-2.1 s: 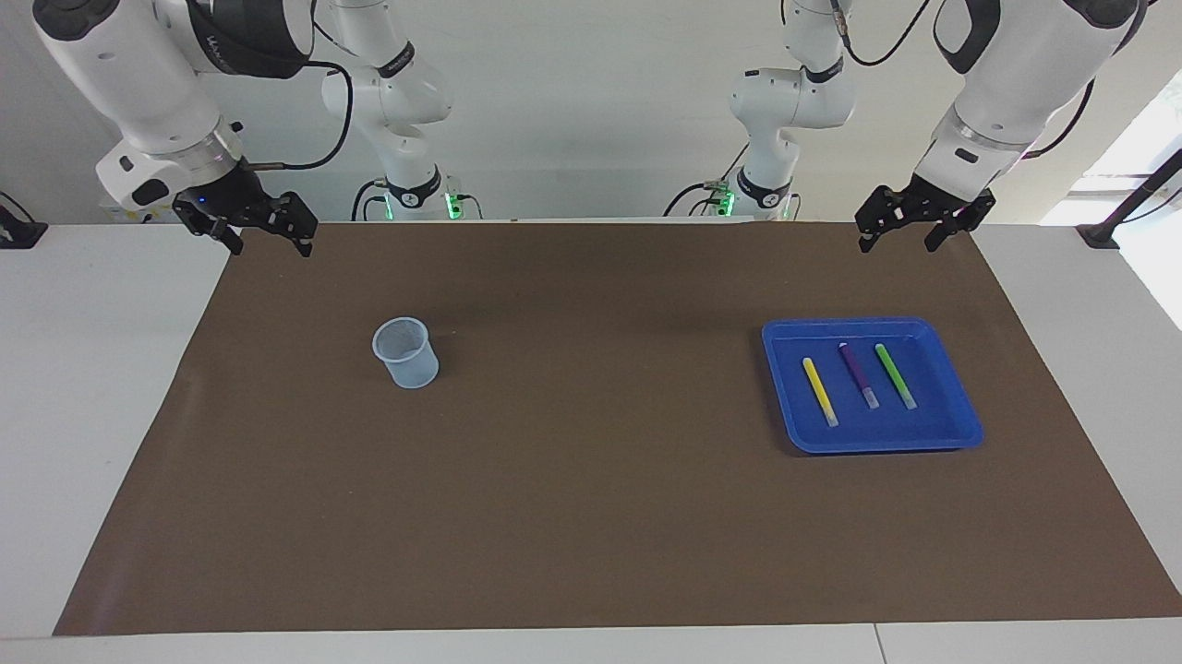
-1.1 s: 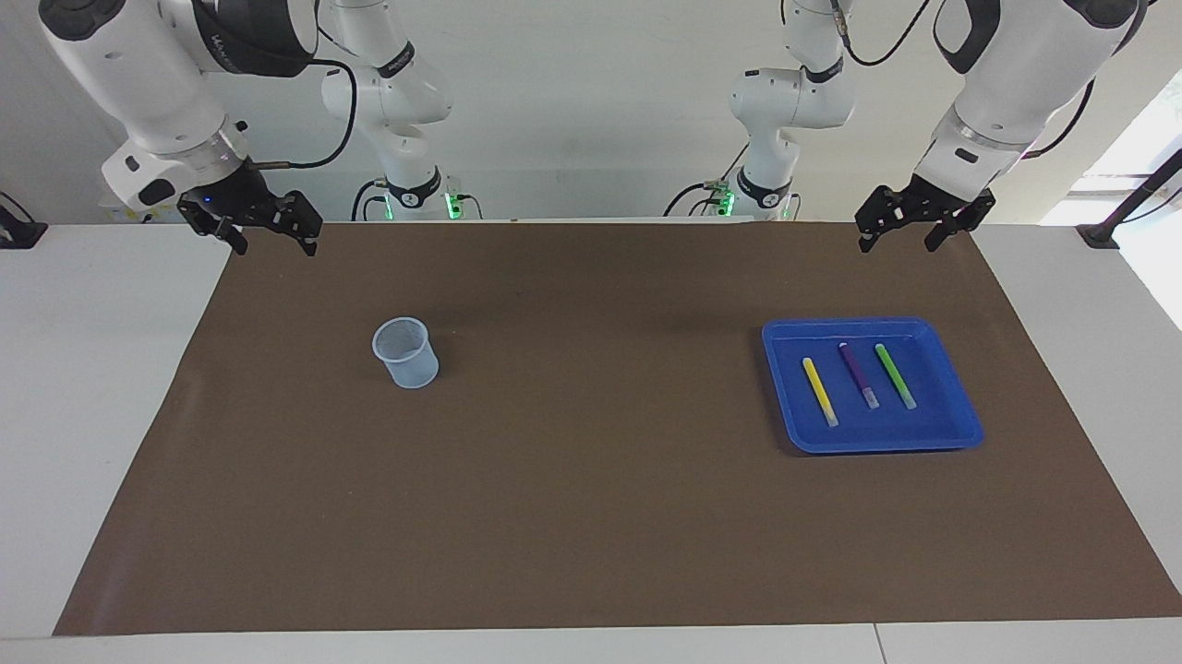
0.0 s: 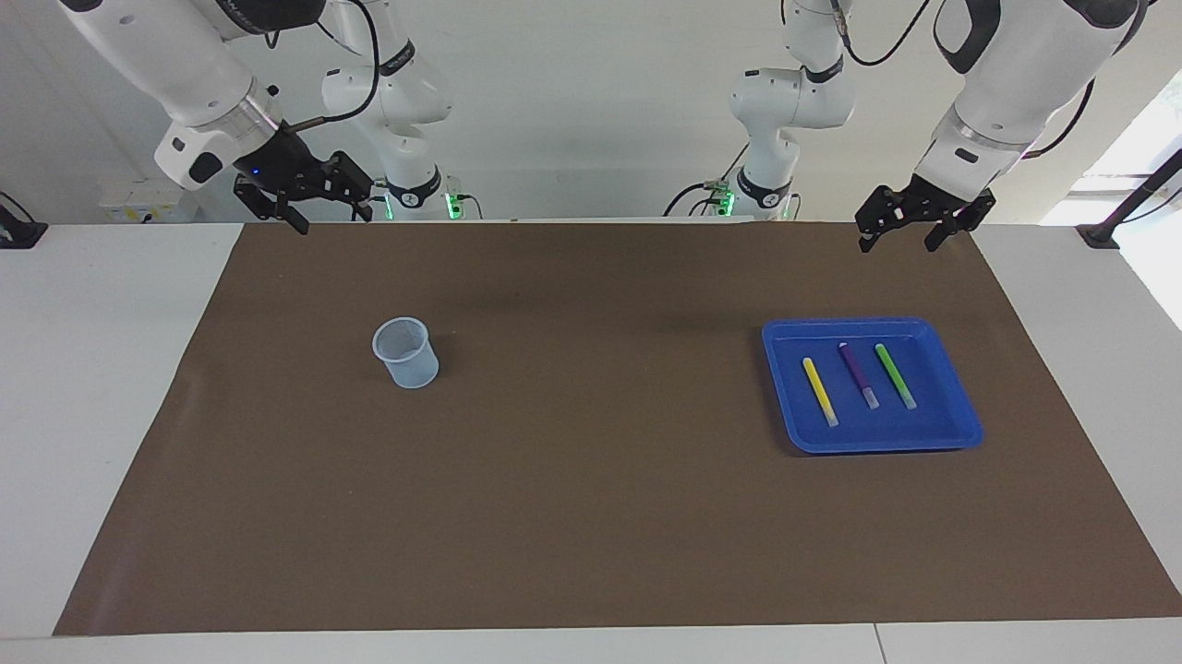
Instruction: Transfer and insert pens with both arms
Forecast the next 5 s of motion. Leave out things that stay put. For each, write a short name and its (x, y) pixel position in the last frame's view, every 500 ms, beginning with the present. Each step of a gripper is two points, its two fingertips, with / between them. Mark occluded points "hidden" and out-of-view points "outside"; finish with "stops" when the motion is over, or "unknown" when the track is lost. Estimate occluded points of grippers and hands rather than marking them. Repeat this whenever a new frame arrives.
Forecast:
green pen: (896, 376) (896, 376) (896, 376) (896, 376) (896, 376) (896, 376) (896, 376) (896, 376) (897, 376) (891, 367) (878, 352)
robot's left gripper: (864, 248)/(925, 246) (868, 249)/(927, 247) (885, 289)/(938, 287) (882, 335)/(930, 335) (875, 363)/(923, 363) (877, 375)/(924, 375) (881, 377)/(920, 376) (888, 381)/(907, 381) (892, 382)/(901, 382) (902, 380)/(911, 380) (879, 362)/(887, 359)
robot's right gripper: (311, 229)/(370, 217) (386, 226)/(432, 211) (474, 206)/(518, 196) (496, 219)/(541, 208) (553, 251)/(591, 241) (573, 271)/(612, 264) (580, 267)/(620, 259) stops

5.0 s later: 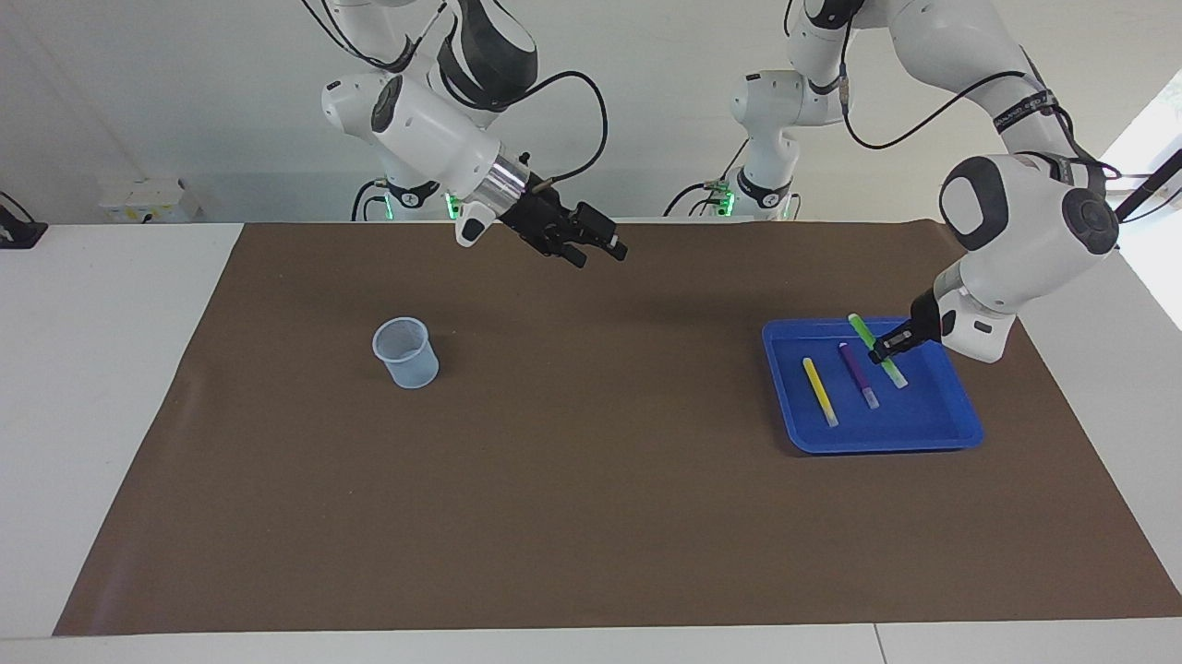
green pen: (877, 350) (805, 320) (733, 304) (691, 296) (676, 286) (672, 281) (672, 280) (673, 280) (671, 280) (576, 277) (453, 288)
robot's left gripper: (873, 359)/(880, 355) (801, 331)/(805, 325) (737, 312)/(738, 304) (689, 305)/(689, 296) (677, 297)/(678, 288) (674, 291)/(675, 283) (674, 291)/(675, 283) (675, 291)/(677, 283) (676, 293)/(678, 280) (685, 310)/(696, 267) (720, 336)/(741, 304)
robot's right gripper: (586, 263)/(623, 256) (591, 262)/(627, 255) (640, 252)/(677, 239) (646, 254)/(682, 243) (647, 267)/(673, 259) (646, 272)/(669, 265) (650, 270)/(671, 264) (656, 271)/(666, 268) (657, 270)/(664, 268) (569, 276)/(578, 274) (413, 286)/(424, 281)

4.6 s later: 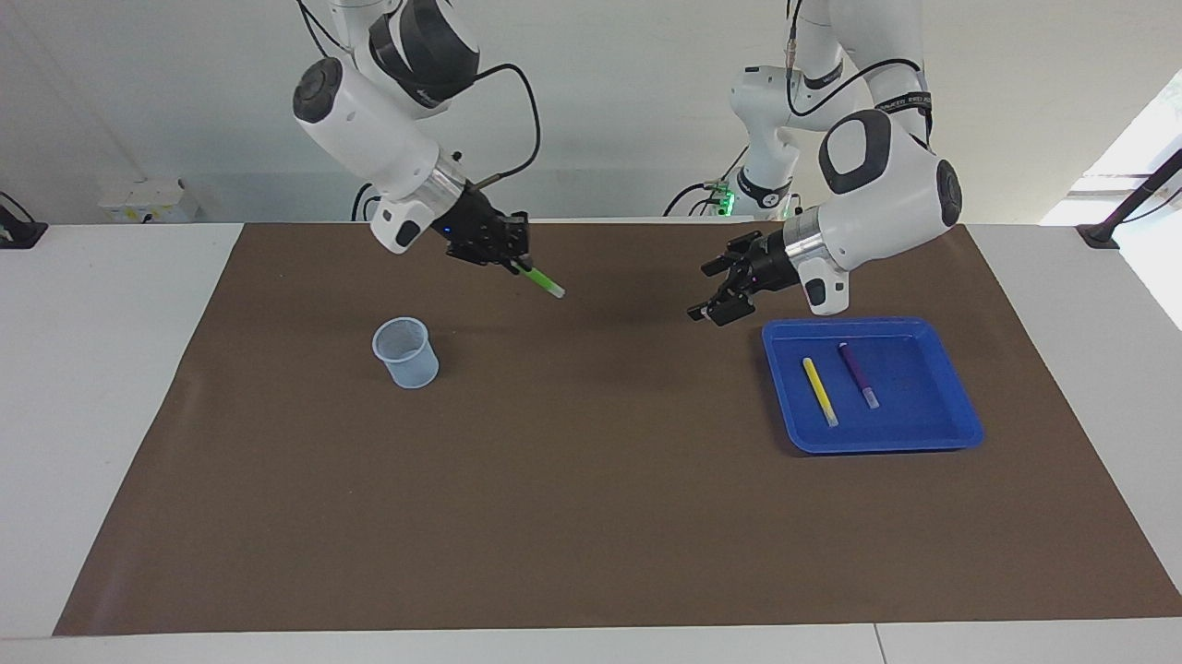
green pen: (534, 275) (424, 293) (400, 320) (402, 335) (402, 342) (400, 344) (402, 353) (406, 365) stops
purple pen: (859, 374) (859, 374) (859, 374) (859, 374) (859, 374) (860, 375) (861, 375) (860, 364) (831, 341) (758, 319) (705, 307)
robot's left gripper: (691, 314)/(703, 274) (737, 340)/(762, 313) (819, 365)/(856, 354) (839, 384)/(885, 381) (852, 394)/(894, 392) (856, 396)/(879, 395) (862, 396)/(871, 396) (864, 386)/(872, 386) (838, 365)/(845, 362) (773, 341)/(776, 334) (727, 331)/(727, 322)
robot's right gripper: (525, 271)/(535, 268) (394, 291)/(405, 286) (391, 315)/(402, 310) (396, 325)/(406, 320) (394, 337)/(404, 332) (391, 335)/(401, 330) (379, 337)/(411, 322) (361, 327)/(413, 303) (424, 310)/(471, 280) (490, 277)/(531, 259) (558, 257)/(596, 245)

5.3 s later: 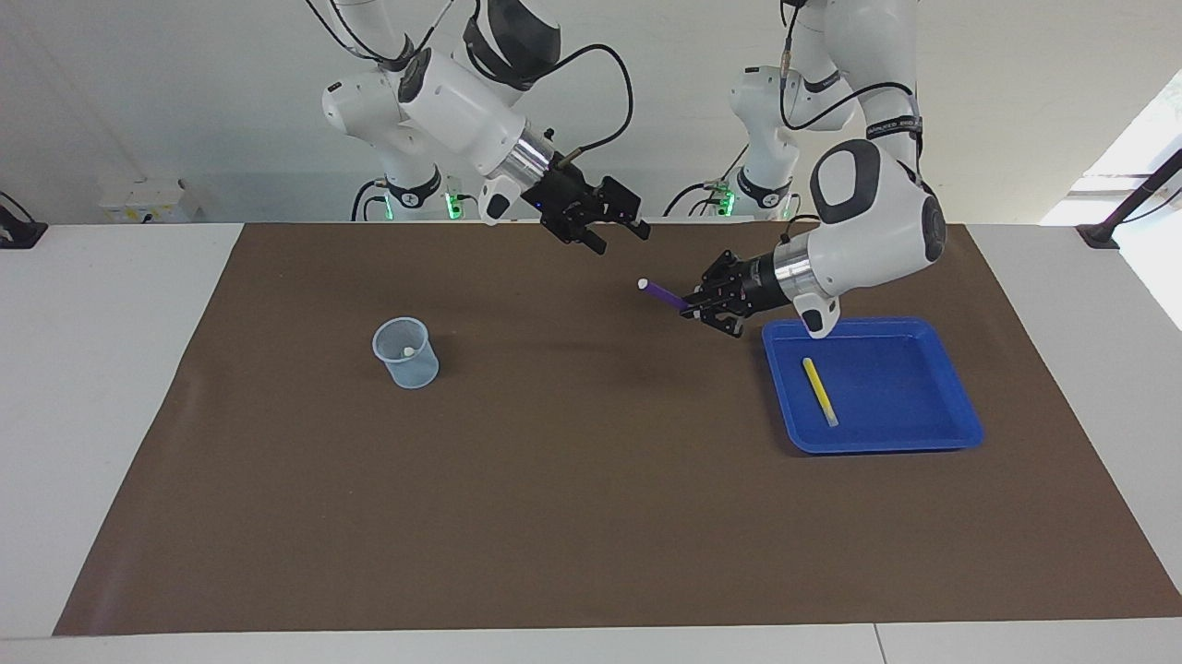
purple pen: (670, 299) (659, 297) (648, 287) (646, 286) (646, 286) (616, 285) (523, 289) (405, 298) (401, 331) (408, 358) (408, 361)
robot's left gripper: (686, 315)/(686, 306) (673, 312)/(673, 303) (663, 304)/(663, 295) (659, 302)/(660, 293) (660, 302)/(660, 293) (667, 309)/(669, 271) (698, 323)/(707, 279) (760, 331)/(791, 311) (812, 358)/(859, 355) (808, 382)/(857, 383) (807, 396)/(846, 396)
robot's right gripper: (604, 250)/(645, 236) (609, 266)/(650, 254) (614, 280)/(645, 272) (618, 281)/(644, 274) (629, 280)/(636, 278) (623, 280)/(631, 278) (492, 274)/(501, 269) (394, 300)/(404, 294) (395, 327)/(404, 321) (384, 320)/(407, 303) (417, 295)/(466, 262)

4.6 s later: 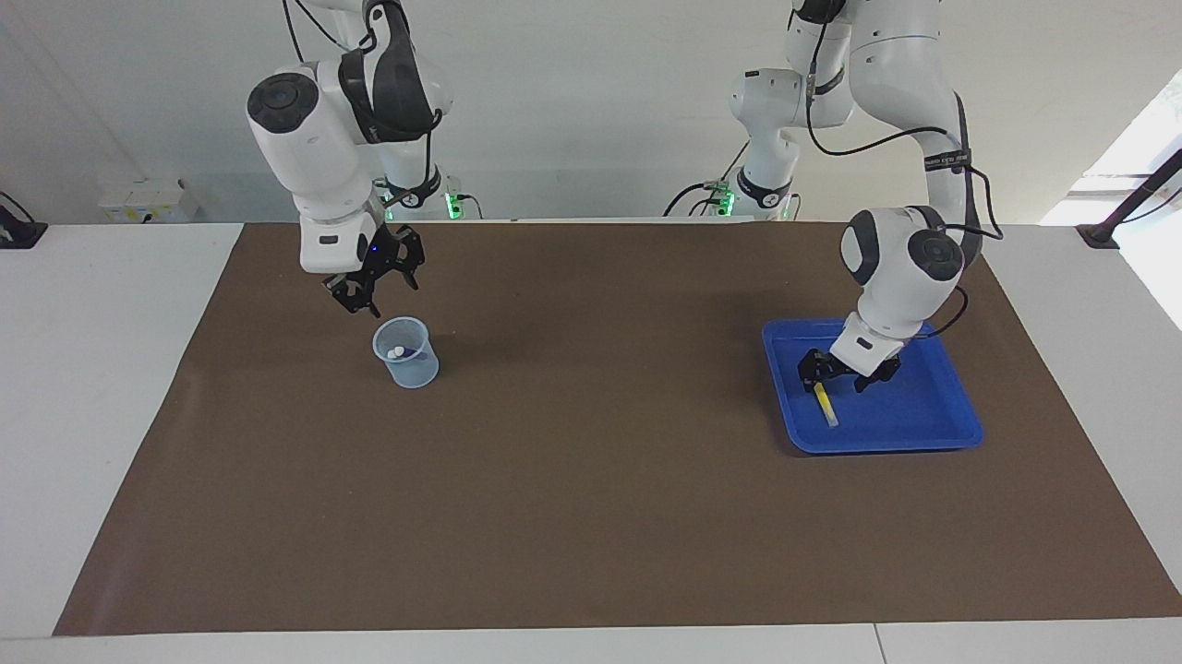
yellow pen: (820, 391) (820, 391) (820, 391) (824, 375) (805, 341) (738, 299) (690, 268) (680, 253) stops
robot's left gripper: (807, 388)/(854, 388) (809, 397)/(841, 397) (813, 399)/(823, 399) (819, 391)/(828, 391) (809, 345)/(817, 343) (728, 311)/(732, 304) (690, 276)/(692, 268) (682, 265)/(682, 256) stops
robot's right gripper: (379, 313)/(413, 288) (446, 284)/(496, 255) (533, 254)/(578, 242) (580, 247)/(621, 242) (587, 246)/(627, 242) (596, 244)/(635, 239) (609, 248)/(649, 242) (628, 248)/(668, 240) (639, 248)/(670, 242) (646, 244)/(674, 238) (657, 244)/(665, 242)

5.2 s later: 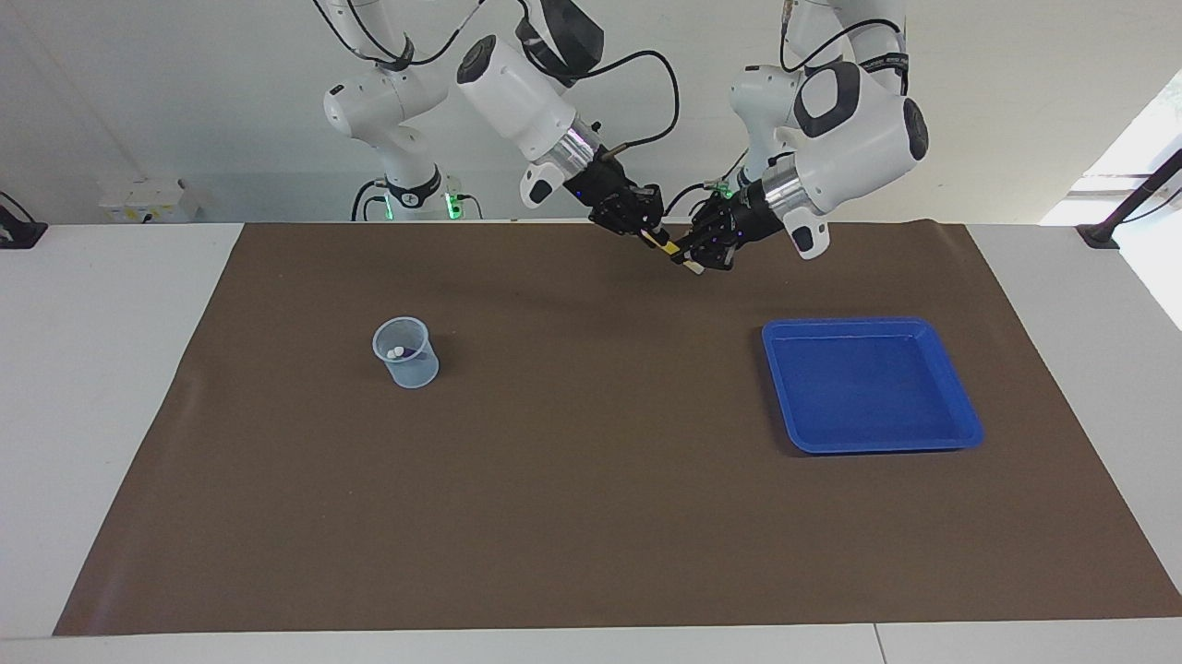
yellow pen: (672, 249) (638, 253) (458, 268) (394, 303) (399, 326) (408, 350) (412, 359) stops
robot's left gripper: (674, 261)/(674, 252) (674, 273)/(673, 237) (679, 278)/(677, 235) (681, 280)/(678, 236) (680, 282)/(675, 240) (705, 300)/(701, 261) (765, 304)/(785, 275) (840, 271)/(893, 260) (860, 238)/(923, 241) (862, 249)/(925, 251) (866, 249)/(929, 251)
robot's right gripper: (657, 244)/(665, 243) (623, 248)/(632, 246) (450, 270)/(460, 266) (387, 306)/(396, 300) (393, 321)/(402, 315) (344, 308)/(388, 284) (291, 245)/(357, 224) (242, 228)/(310, 216) (235, 239)/(303, 235) stops

